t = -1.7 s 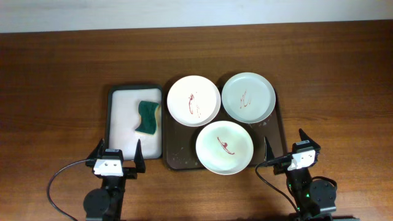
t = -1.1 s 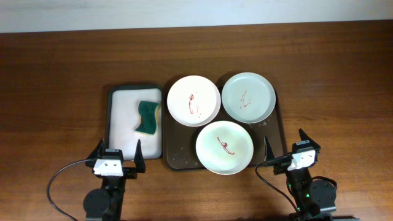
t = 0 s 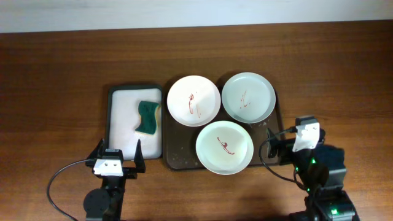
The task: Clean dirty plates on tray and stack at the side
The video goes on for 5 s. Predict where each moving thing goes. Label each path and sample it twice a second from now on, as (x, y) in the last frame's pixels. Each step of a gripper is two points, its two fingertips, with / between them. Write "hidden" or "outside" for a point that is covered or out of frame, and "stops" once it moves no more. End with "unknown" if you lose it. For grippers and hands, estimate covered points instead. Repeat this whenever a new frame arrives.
green and yellow sponge: (148, 118) (148, 118) (148, 118) (148, 118) (148, 119) (147, 121) (144, 123) (144, 124) (144, 124) (144, 124) (155, 125)
robot's left gripper: (104, 139)/(138, 141) (101, 139)/(135, 140) (109, 141)/(143, 145) (117, 126)/(149, 128) (134, 115)/(153, 115) (144, 118)/(145, 118) (142, 124)/(143, 124) (142, 124)/(142, 124) (142, 124)/(142, 124) (142, 124)/(142, 124) (148, 125)/(148, 125)
robot's right gripper: (269, 129)/(301, 123) (266, 128)/(298, 122) (266, 128)/(297, 122) (261, 134)/(291, 127) (258, 134)/(287, 128) (255, 131)/(283, 125) (248, 142)/(255, 142) (251, 143)/(252, 143) (251, 146)/(252, 146) (249, 149)/(253, 149) (247, 147)/(248, 147)

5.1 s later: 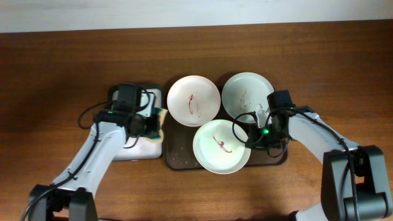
green and yellow sponge: (157, 125) (178, 131) (200, 137) (212, 138) (183, 124) (144, 120) stops
cream white plate: (222, 146) (221, 146) (220, 146) (219, 146) (220, 147) (226, 139) (222, 113) (236, 97) (296, 95) (313, 108) (313, 110)
robot's left gripper: (154, 125)/(155, 125) (211, 134)/(211, 134) (229, 143)/(229, 143) (211, 142)/(212, 142) (183, 128)/(183, 127) (140, 120)/(140, 120) stops
robot's right gripper: (247, 146)/(247, 146) (246, 146)/(246, 146) (246, 146)/(247, 146) (244, 147)/(244, 147) (244, 148)/(247, 148) (255, 131)/(255, 131) (240, 105)/(240, 105) (240, 98)/(240, 98) (331, 107)/(331, 107) (325, 112)/(336, 125) (222, 106)/(236, 106)

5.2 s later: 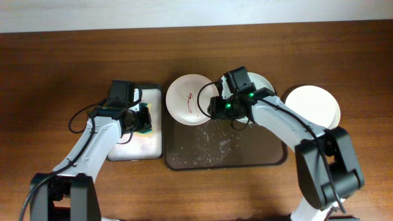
green and yellow sponge: (144, 119) (144, 120) (144, 120) (146, 118) (162, 121) (182, 124) (184, 122) (196, 130) (181, 111) (156, 118) (143, 121)
pale pink plate: (192, 99) (194, 134) (195, 134) (195, 127) (195, 126) (195, 126) (195, 126) (195, 125) (196, 124) (203, 124) (218, 116)
robot's left gripper: (142, 120)/(142, 120) (142, 121)/(142, 121) (142, 121)/(142, 121) (142, 121)/(143, 121) (190, 120)/(190, 120) (194, 126)/(194, 126) (183, 123)/(183, 123) (192, 129)/(192, 129) (179, 108)/(179, 108) (142, 116)/(142, 116) (134, 116)/(156, 116)
robot's right gripper: (209, 110)/(222, 111) (218, 140)/(219, 140) (214, 118)/(222, 117) (220, 129)/(220, 129) (220, 129)/(221, 129) (220, 129)/(221, 129) (220, 129)/(221, 129) (221, 130)/(221, 130) (221, 130)/(221, 130) (220, 128)/(220, 128) (242, 106)/(243, 106)

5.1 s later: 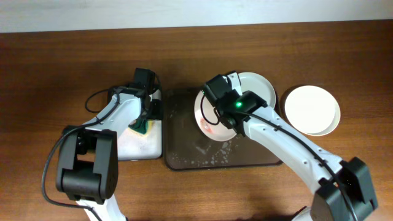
pale pink plate: (220, 114) (223, 106) (223, 106) (225, 96) (237, 87) (258, 86) (283, 92) (313, 110) stops
pale blue-green plate: (249, 98) (249, 98) (249, 98) (249, 98) (249, 98) (249, 98) (249, 98) (249, 98) (249, 98) (219, 119) (218, 120)
robot's left gripper: (135, 113)/(156, 113) (144, 111)/(147, 111) (141, 131)/(147, 131) (129, 121)/(157, 119) stops
robot's right gripper: (242, 103)/(242, 103) (246, 97)/(246, 97) (246, 97)/(246, 97) (253, 91)/(253, 91) (253, 85)/(253, 85) (248, 82)/(248, 82) (337, 110)/(337, 110) (305, 101)/(317, 110) (268, 107)/(275, 110) (239, 123)/(246, 125) (243, 119)/(243, 119)

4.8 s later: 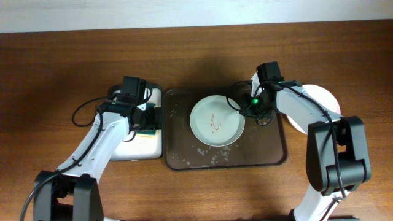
green and yellow sponge: (147, 120) (147, 120) (147, 121) (142, 107) (133, 86) (136, 101) (141, 118) (142, 122) (134, 89) (128, 68) (169, 98)
robot's left gripper: (129, 121)/(158, 119) (130, 116)/(158, 114) (144, 121)/(144, 121) (140, 110)/(140, 110) (129, 85)/(129, 85) (133, 102)/(133, 102) (133, 121)/(145, 120) (138, 123)/(138, 123) (133, 94)/(133, 94) (124, 72)/(124, 72) (164, 103)/(164, 103)
robot's right gripper: (240, 112)/(244, 112) (243, 123)/(244, 123) (243, 123)/(243, 123) (243, 123)/(243, 123) (243, 123)/(243, 123) (243, 123)/(243, 123) (243, 123)/(244, 123) (243, 123)/(244, 123) (243, 123)/(244, 123) (243, 123)/(243, 123) (231, 131)/(231, 131)

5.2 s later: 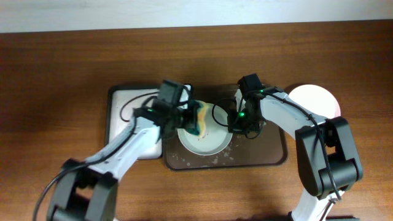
green and yellow sponge: (197, 119) (194, 121) (191, 123) (189, 125) (159, 120) (142, 119) stops
pale blue-green plate: (205, 129) (205, 129) (205, 129) (204, 129) (225, 112) (234, 99) (224, 91) (241, 90) (321, 100) (317, 105) (313, 109)
robot's left gripper: (194, 116)/(194, 116) (195, 122)/(195, 122) (197, 115)/(197, 115) (186, 120)/(186, 120) (136, 109)/(136, 109) (133, 117)/(148, 115) (122, 110)/(151, 106) (122, 111)/(151, 107) (122, 111)/(151, 107) (122, 111)/(151, 107) (120, 146)/(150, 140)
robot's right gripper: (230, 132)/(230, 132) (230, 131)/(230, 132) (230, 131)/(230, 131) (229, 131)/(230, 131) (241, 124)/(241, 124) (269, 95)/(269, 95) (248, 91)/(248, 91) (265, 89)/(265, 89) (346, 116)/(346, 116) (309, 102)/(325, 116) (253, 137)/(281, 140)

